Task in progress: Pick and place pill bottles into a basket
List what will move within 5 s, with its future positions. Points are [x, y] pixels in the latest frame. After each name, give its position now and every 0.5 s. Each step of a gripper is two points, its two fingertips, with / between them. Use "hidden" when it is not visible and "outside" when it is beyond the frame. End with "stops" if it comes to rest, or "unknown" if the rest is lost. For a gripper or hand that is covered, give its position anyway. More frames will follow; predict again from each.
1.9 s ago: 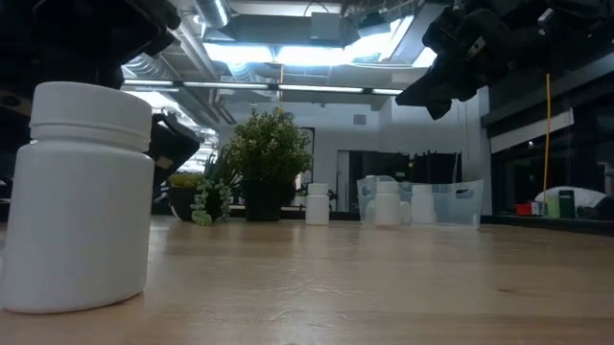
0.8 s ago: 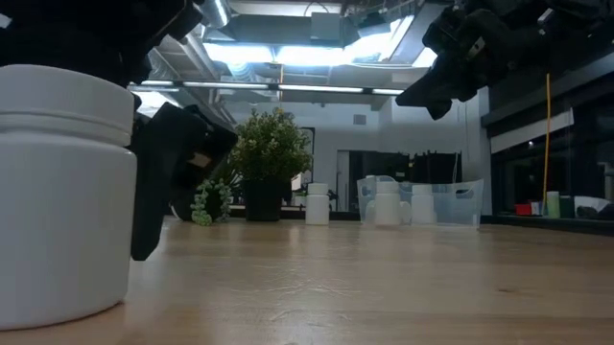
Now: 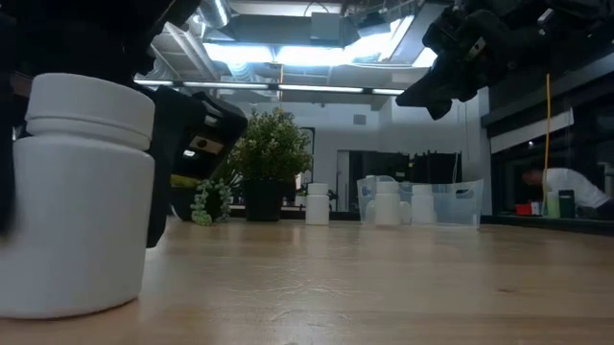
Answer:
white pill bottle: [79, 196] [178, 121] [265, 104] [281, 116] [291, 121] [295, 121] [300, 121] [305, 120] [312, 113] [315, 111] [317, 110]
robot's left gripper: [147, 228]/[26, 221] [207, 151]/[158, 136] [276, 124]/[264, 116] [294, 130]/[291, 127] [297, 131]/[296, 127] [309, 132]/[308, 128] [310, 133]/[308, 129] [311, 132]/[310, 128] [320, 122]/[319, 118] stops
robot's right gripper: [397, 102]/[397, 102] [397, 102]/[397, 102] [395, 97]/[394, 97] [387, 78]/[386, 78] [380, 70]/[380, 71] [356, 84]/[353, 90] [332, 91]/[326, 101] [313, 96]/[310, 105] [309, 92]/[306, 99] [309, 93]/[306, 97] [311, 97]/[308, 99]

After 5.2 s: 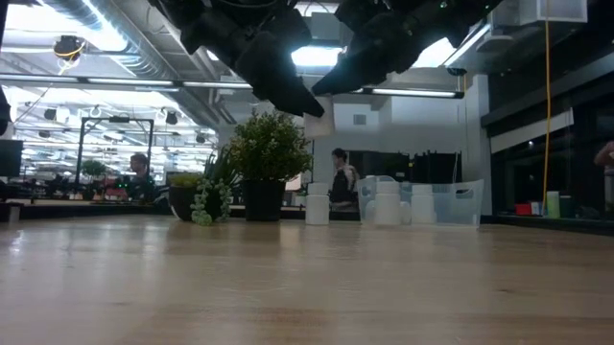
white pill bottle: [319, 110] [328, 115] [356, 89] [399, 127] [424, 147] [440, 163] [438, 179] [427, 194] [421, 202] stops
white pill bottle: [423, 204] [423, 204] [423, 204] [423, 204] [423, 204] [423, 204] [418, 204] [408, 203] [403, 202] stops
robot's left gripper: [322, 119]/[318, 113] [296, 98]/[290, 90] [282, 88]/[280, 87] [277, 110]/[277, 110] [278, 109]/[278, 109] [275, 116]/[275, 116] stops
robot's right gripper: [315, 93]/[312, 96] [322, 97]/[320, 99] [350, 71]/[348, 74] [389, 110]/[393, 111] [413, 133]/[422, 132] [429, 153]/[440, 151] [430, 168]/[441, 166] [415, 186]/[426, 184] [407, 191]/[418, 189] [408, 190]/[420, 188] [412, 191]/[424, 189]

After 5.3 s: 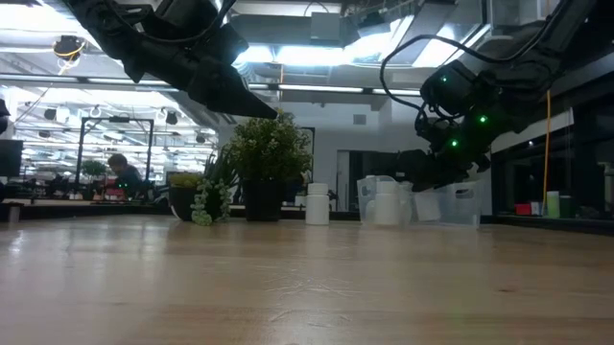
robot's left gripper: [275, 115]/[275, 115] [275, 115]/[275, 115] [275, 115]/[275, 115] [275, 115]/[275, 115] [276, 115]/[275, 114] [275, 116]/[274, 115] [272, 122]/[272, 122] [269, 128]/[269, 128] stops
robot's right gripper: [413, 191]/[425, 189] [410, 191]/[430, 187] [401, 169]/[419, 167] [382, 118]/[390, 123] [383, 121]/[383, 123] [380, 121]/[379, 126] [338, 126]/[340, 129] [313, 158]/[318, 159] [315, 168]/[320, 170] [314, 184]/[319, 185] [315, 185]/[319, 187]

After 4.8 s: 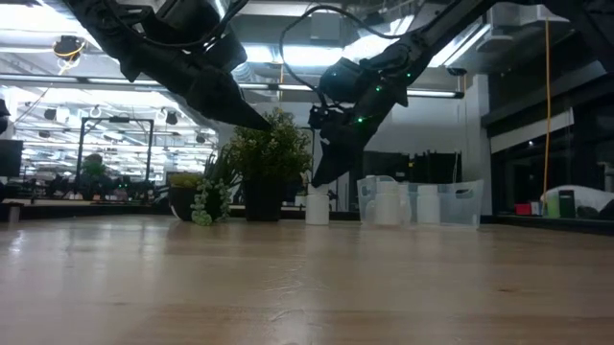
white pill bottle: [318, 204] [317, 204] [317, 204] [326, 170] [335, 136] [351, 109] [382, 121] [401, 149] [406, 172] [412, 195] [413, 200]
robot's right gripper: [314, 184]/[318, 185] [314, 186]/[318, 188] [315, 193]/[318, 193] [316, 193]/[318, 193] [328, 141]/[328, 143] [351, 83]/[351, 87] [381, 114]/[381, 117] [418, 137]/[419, 140] [418, 163]/[421, 164] [413, 184]/[416, 184] [409, 189]/[413, 189]

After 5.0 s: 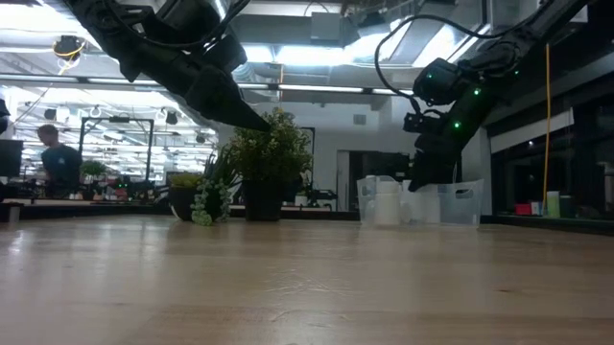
robot's left gripper: [268, 129]/[268, 129] [268, 129]/[268, 129] [268, 129]/[268, 129] [271, 126]/[269, 125] [278, 113]/[272, 110] [278, 114]/[272, 110] [278, 114]/[272, 110] [277, 115]/[273, 113] stops
robot's right gripper: [409, 189]/[413, 189] [405, 186]/[410, 184] [391, 142]/[395, 142] [389, 118]/[389, 118] [394, 110]/[394, 111] [431, 101]/[431, 101] [501, 88]/[493, 93] [540, 71]/[486, 104] outside/[530, 59] outside outside

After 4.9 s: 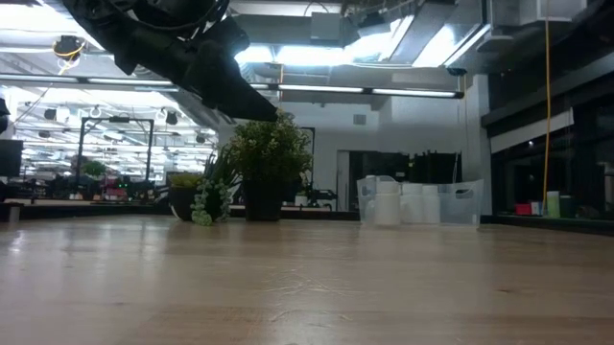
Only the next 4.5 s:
white pill bottle: hidden hidden hidden hidden hidden [611, 117] [515, 70] [473, 91] [453, 117] [445, 135]
robot's left gripper: [275, 118]/[274, 112] [269, 129]/[266, 124] [269, 129]/[266, 124] [269, 129]/[266, 124] [269, 129]/[266, 124] [269, 129]/[266, 124] [268, 130]/[266, 123] [278, 113]/[272, 105] stops
robot's right gripper: outside outside outside outside outside outside [535, 48]/[510, 61] [482, 74]/[472, 81] [455, 102]/[452, 105] [442, 140]/[440, 141]

